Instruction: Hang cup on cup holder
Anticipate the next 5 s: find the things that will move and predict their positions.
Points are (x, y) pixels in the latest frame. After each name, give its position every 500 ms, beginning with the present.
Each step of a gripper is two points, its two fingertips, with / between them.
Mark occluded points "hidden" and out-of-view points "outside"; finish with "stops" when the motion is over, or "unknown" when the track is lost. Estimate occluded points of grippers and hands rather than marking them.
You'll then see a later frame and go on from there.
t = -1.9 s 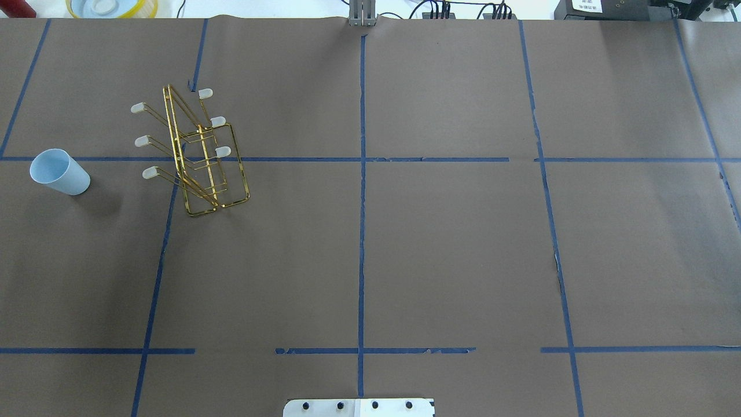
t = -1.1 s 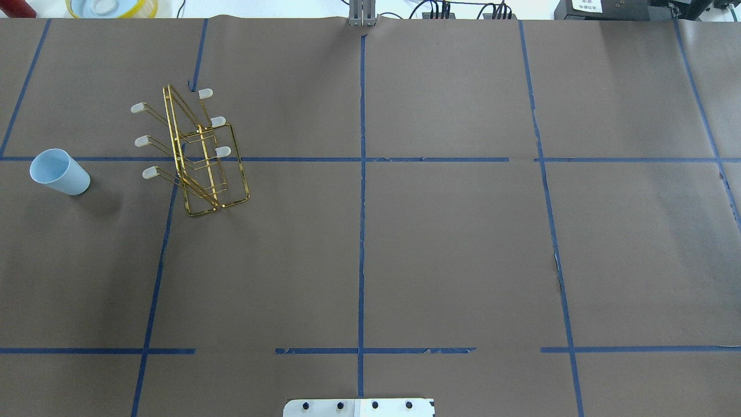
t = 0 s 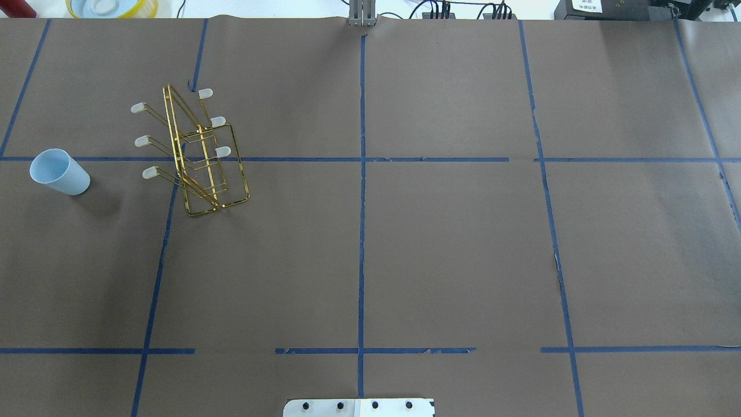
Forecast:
robot's left gripper: outside outside outside outside outside outside outside/(4, 108) outside/(37, 128) (1, 145)/(48, 139) (5, 149)/(51, 142) (11, 157)/(58, 150)

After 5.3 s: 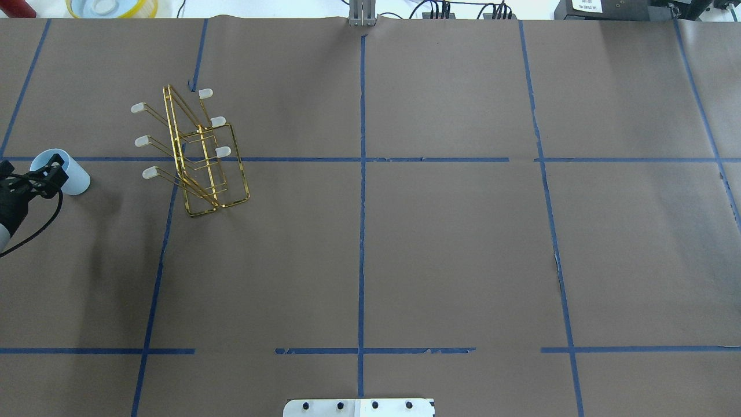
robot's left gripper: (11, 164)/(58, 158) (11, 174)/(58, 170) (17, 177)/(64, 173) (32, 177)/(77, 173) (39, 179)/(83, 175) (36, 172)/(79, 168) (39, 164)/(82, 159) (48, 166)/(90, 161) (52, 167)/(93, 162) (59, 165)/(88, 162) (56, 164)/(86, 162)

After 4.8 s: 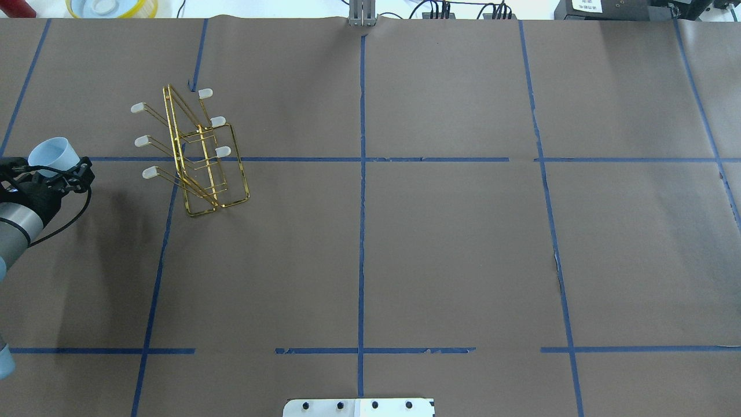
light blue cup: (58, 161) (50, 155) (48, 150) (46, 136) (20, 115) (19, 120) (51, 143) (89, 157) (106, 161) (122, 166) (137, 169)
robot's left gripper: (58, 165)/(87, 161) (44, 155)/(79, 161) (40, 139)/(75, 159) (33, 116)/(63, 145) outside/(16, 112) (5, 86)/(10, 113) (49, 112)/(41, 133) (89, 129)/(75, 145) (106, 134)/(92, 149) (119, 141)/(104, 155) (137, 145)/(120, 159)

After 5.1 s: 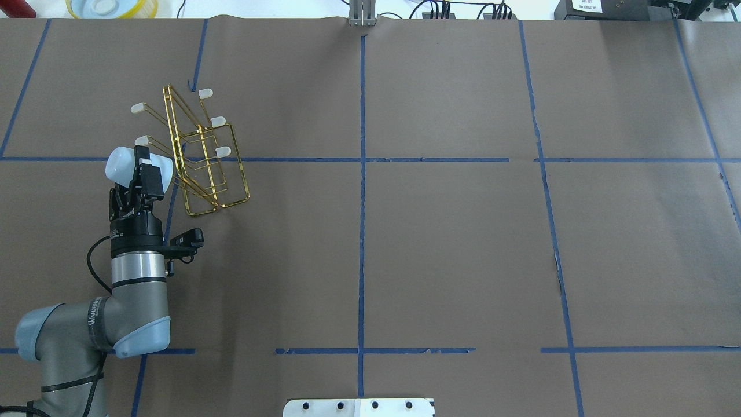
light blue cup: (140, 170) (147, 174) (154, 177) (157, 179) stops
robot's left gripper: (141, 147)/(124, 160) (154, 153)/(137, 166) (159, 155)/(139, 169) (160, 156)/(136, 173) (141, 154)/(119, 171) (90, 148)/(77, 169) (32, 140)/(52, 164) (18, 142)/(70, 169) (30, 148)/(91, 174) (36, 140)/(92, 165) (34, 147)/(79, 173)

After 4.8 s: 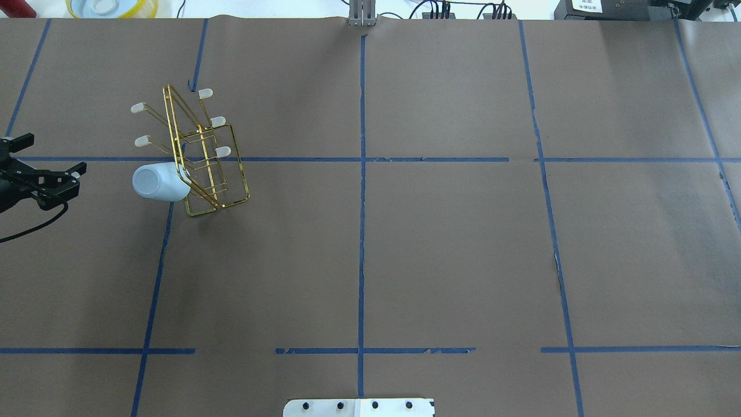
robot's left gripper: (36, 140)/(84, 166) (18, 157)/(61, 180) outside/(23, 164) outside outside outside outside outside outside outside outside

